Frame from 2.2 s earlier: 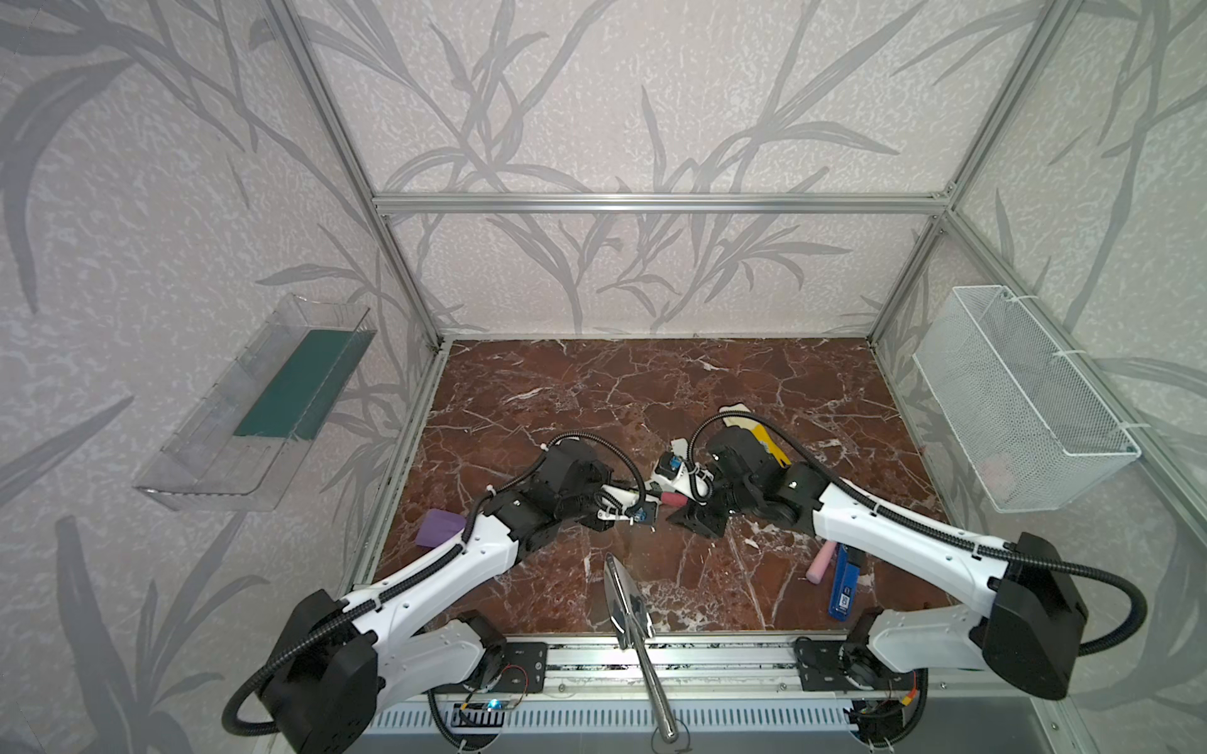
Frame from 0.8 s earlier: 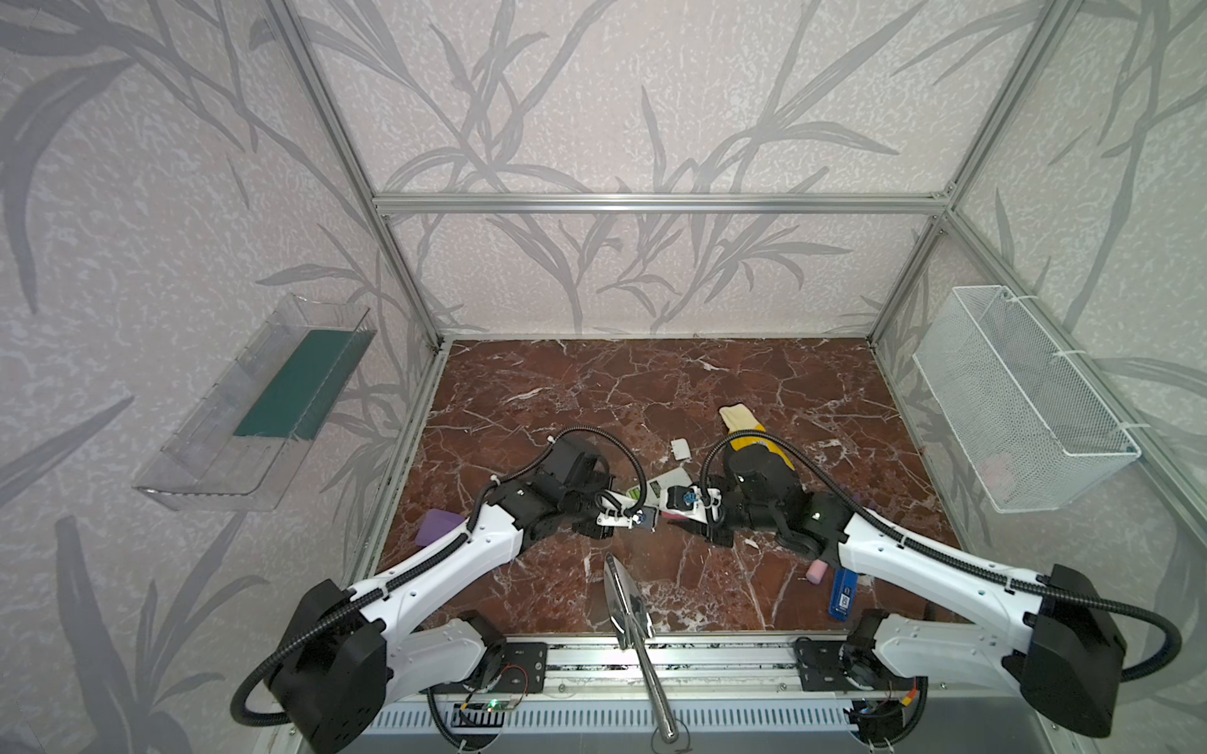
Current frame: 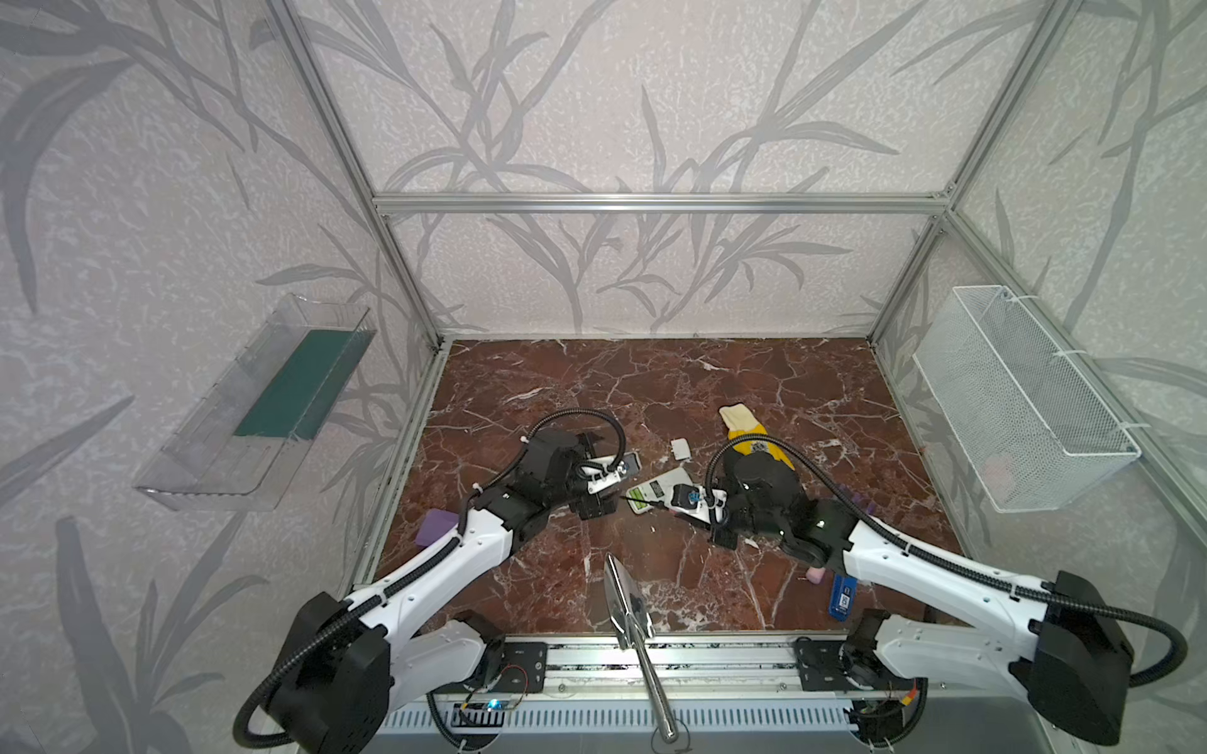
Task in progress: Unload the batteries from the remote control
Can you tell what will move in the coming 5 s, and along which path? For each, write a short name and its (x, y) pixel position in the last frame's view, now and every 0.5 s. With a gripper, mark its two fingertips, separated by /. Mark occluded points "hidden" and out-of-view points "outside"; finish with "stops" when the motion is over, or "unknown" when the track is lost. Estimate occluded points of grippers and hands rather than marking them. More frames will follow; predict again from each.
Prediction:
red-handled screwdriver: (668, 509) (688, 503) (691, 510) (693, 516) (694, 520) (693, 523) stops
robot's left gripper: (603, 440)/(619, 489) (595, 416)/(628, 448) (612, 455)/(642, 472) (629, 473)/(659, 487) (658, 464)/(685, 486) (666, 477)/(686, 501) (663, 482)/(681, 496) stops
robot's right gripper: (676, 515)/(678, 503) (692, 512)/(697, 502) (704, 522)/(711, 513) (700, 526)/(706, 518) (698, 529)/(704, 521) stops

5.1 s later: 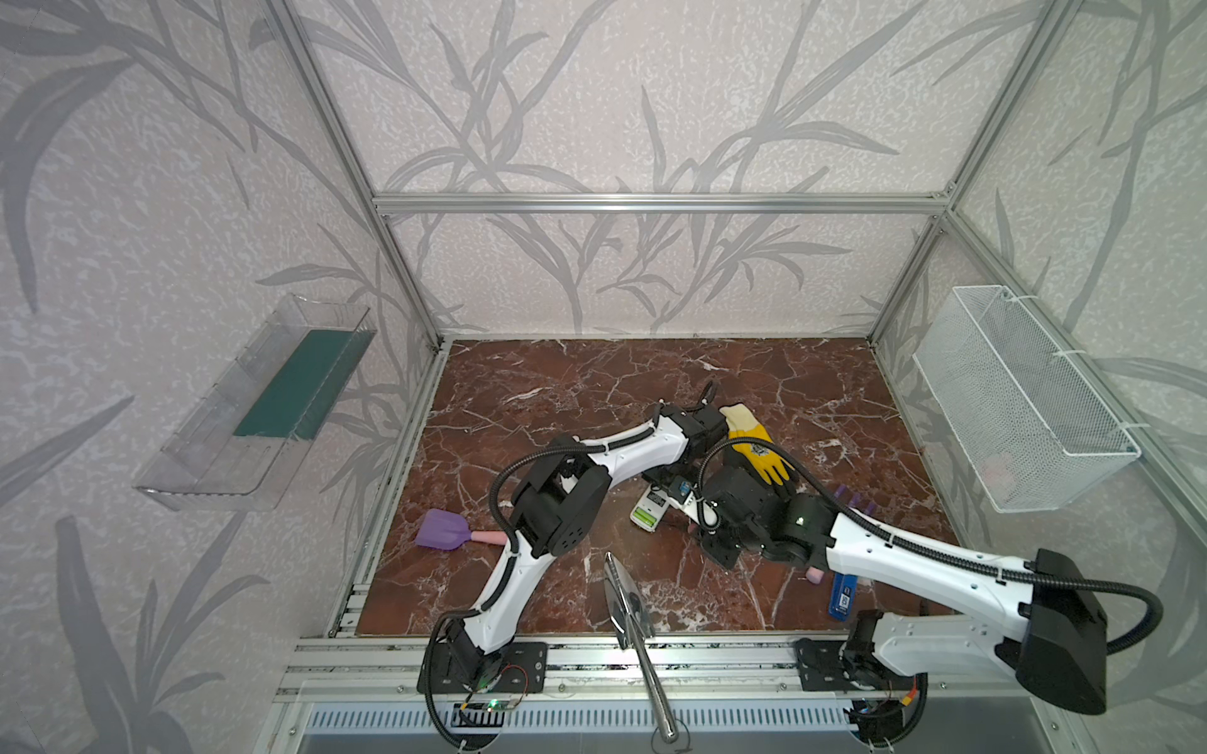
robot's right gripper: (693, 536)/(698, 526) (691, 534)/(696, 525) (689, 535)/(694, 525) (688, 534)/(694, 524) (688, 533)/(694, 523) (687, 532)/(693, 523) (679, 529)/(685, 520) (683, 540)/(688, 530) (686, 548)/(693, 539) (689, 556)/(695, 548) (688, 563)/(694, 555)

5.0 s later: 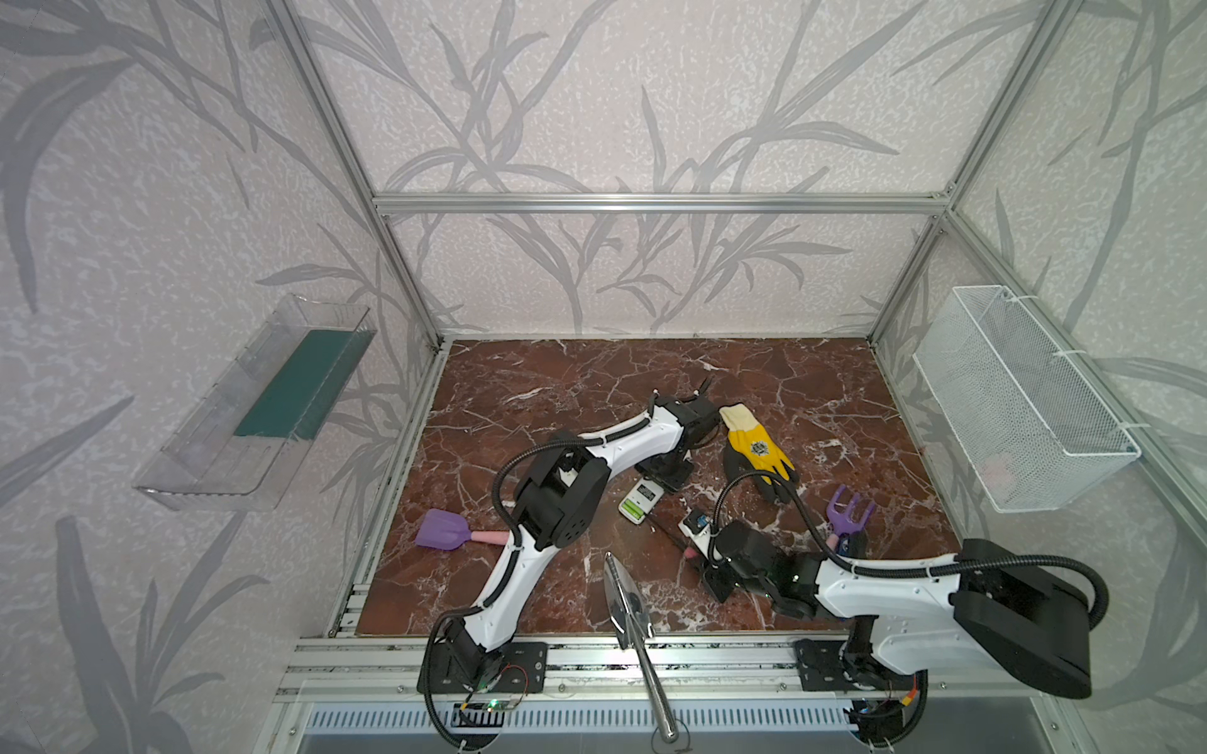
green battery: (632, 511) (632, 511) (632, 511) (633, 511) (639, 530) (650, 560) (657, 578) (658, 575) (654, 546) (655, 536) (656, 533)
green battery: (634, 507) (634, 507) (634, 507) (636, 509) (637, 511) (640, 509) (643, 506) (643, 505) (645, 504) (651, 502) (659, 500)
red-handled screwdriver: (679, 545) (678, 544) (677, 543) (679, 541) (676, 539) (658, 543) (645, 567) (646, 569) (662, 546) (675, 537) (683, 533)
robot's left gripper: (650, 479)/(668, 492) (650, 480)/(668, 492) (650, 480)/(669, 492) (650, 480)/(669, 492) (651, 480)/(670, 492) (650, 476)/(670, 486) (652, 471)/(672, 480) (652, 471)/(672, 480) (650, 468)/(672, 478) (630, 450)/(669, 464) (608, 451)/(649, 460)
robot's right gripper: (688, 562)/(694, 555) (687, 563)/(693, 555) (681, 559)/(688, 551) (684, 554)/(691, 547) (675, 550)/(682, 543) (667, 555)/(673, 547) (654, 593)/(658, 584) (656, 585)/(661, 576) (668, 558)/(674, 549) (690, 559)/(697, 550) (690, 550)/(696, 542)

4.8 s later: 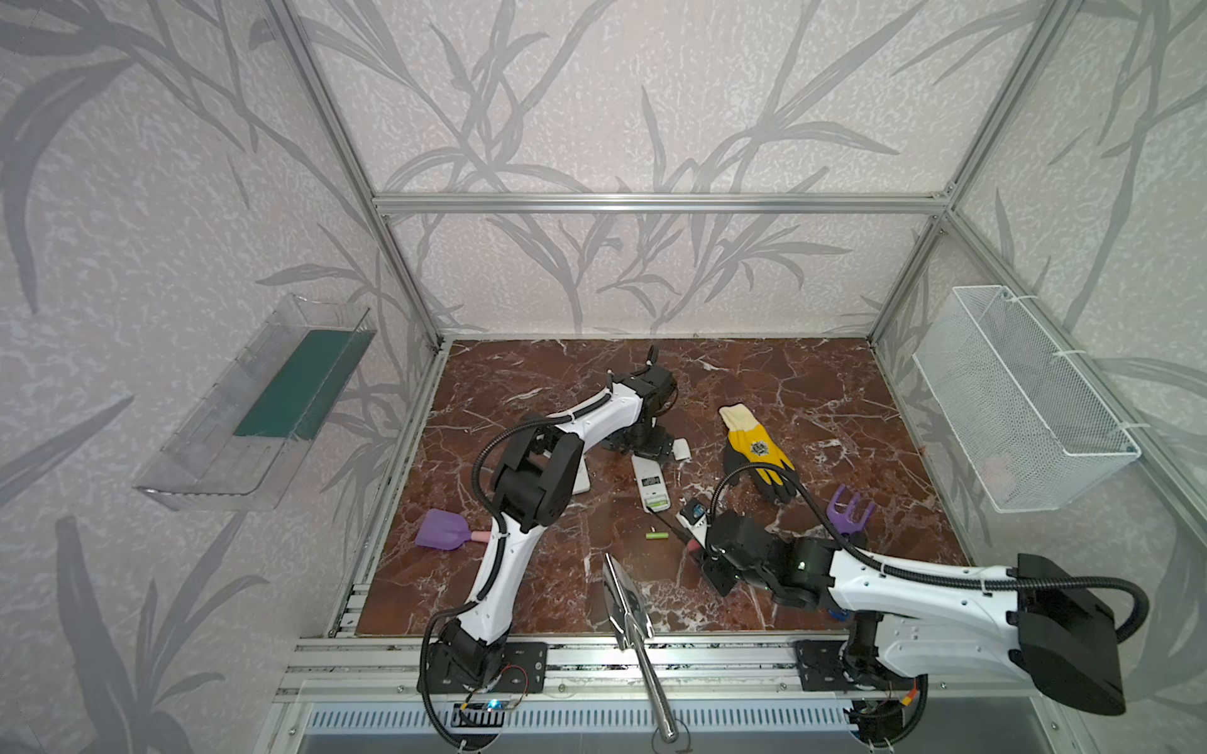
red-handled screwdriver: (683, 533) (685, 528) (691, 518) (696, 511) (701, 505) (693, 498) (684, 499) hidden hidden hidden hidden
robot's left gripper: (616, 450)/(657, 460) (600, 456)/(639, 466) (598, 466)/(632, 474) (599, 479)/(631, 489) (600, 474)/(643, 487) (629, 491)/(664, 503) (632, 495)/(657, 504) stops
robot's right gripper: (693, 554)/(700, 545) (693, 550)/(700, 543) (703, 541)/(711, 534) (706, 530)/(715, 525) (710, 526)/(718, 520) (700, 517)/(709, 512) (691, 519)/(700, 514) (684, 517)/(693, 513) (681, 517)/(690, 514) (673, 515)/(682, 512) (686, 520)/(695, 516)

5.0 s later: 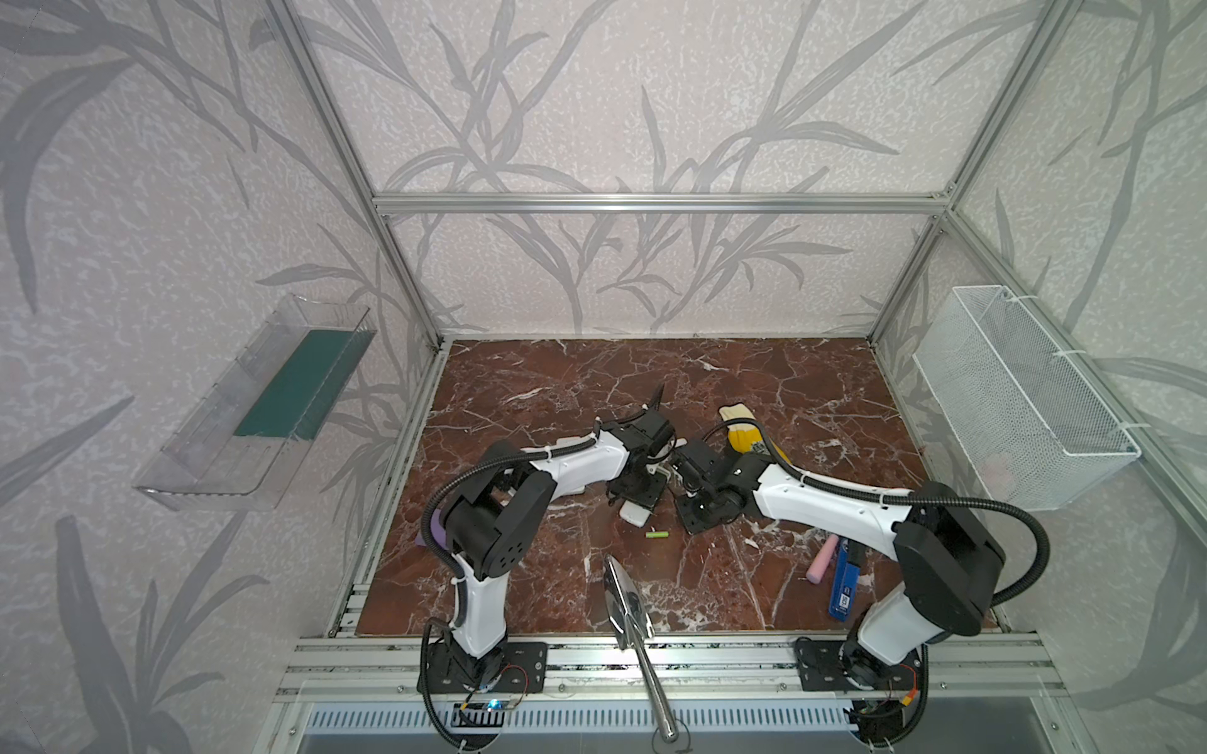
white remote with open battery compartment: (645, 496) (645, 496) (645, 496) (647, 494) (646, 493) (647, 492) (648, 492) (646, 492) (643, 490) (629, 467) (611, 443)
red-handled screwdriver: hidden hidden hidden (685, 505) (688, 510) (694, 517) (704, 520) (717, 520) (728, 520) stops
robot's left gripper: (633, 493)/(653, 502) (635, 493)/(655, 503) (634, 493)/(654, 503) (633, 490)/(652, 502) (635, 488)/(650, 505) (634, 484)/(647, 504) (637, 485)/(648, 506) (637, 486)/(649, 506) (630, 483)/(646, 501) (612, 453)/(634, 466) (592, 432)/(630, 448)
robot's right gripper: (685, 519)/(694, 516) (681, 516)/(690, 512) (679, 518)/(688, 515) (688, 527)/(697, 524) (693, 532)/(702, 529) (695, 534)/(704, 532) (712, 536)/(721, 534) (716, 538)/(725, 536) (731, 539)/(740, 538) stops

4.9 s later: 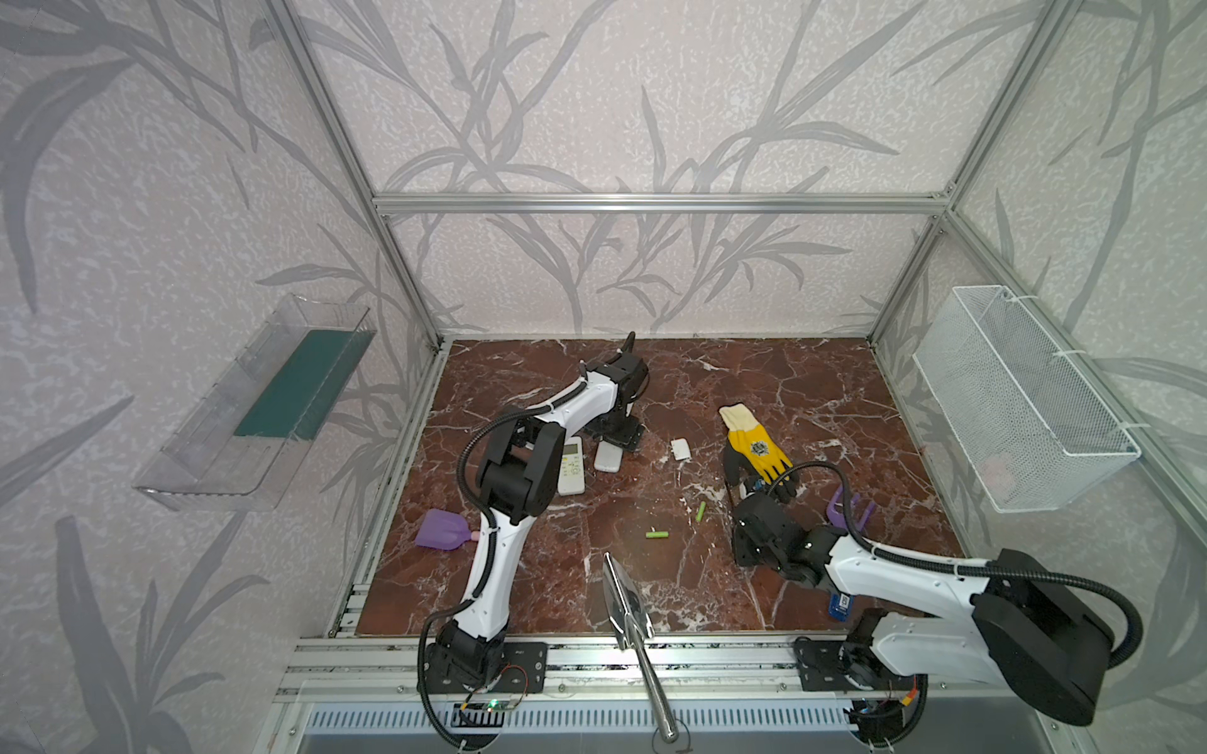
white remote with buttons: (571, 466) (571, 466) (571, 466) (571, 466) (569, 466) (568, 465) (581, 461) (606, 457) (630, 454) (650, 454) (661, 459)
robot's left gripper: (594, 433)/(628, 448) (588, 428)/(627, 443) (550, 444)/(594, 452) (543, 455)/(585, 455) (555, 460)/(581, 458) (555, 463)/(577, 461) (588, 461)/(611, 458) (631, 451)/(651, 448) (639, 449)/(660, 446) (624, 455)/(666, 449) (603, 432)/(650, 426)
robot's right gripper: (737, 536)/(746, 536) (730, 537)/(755, 535) (731, 539)/(765, 533) (724, 533)/(759, 523) (722, 535)/(755, 525) (696, 529)/(722, 517) (645, 505)/(663, 495) (634, 495)/(647, 489) (641, 487)/(648, 484) (647, 484)/(653, 481) (679, 487)/(685, 482)

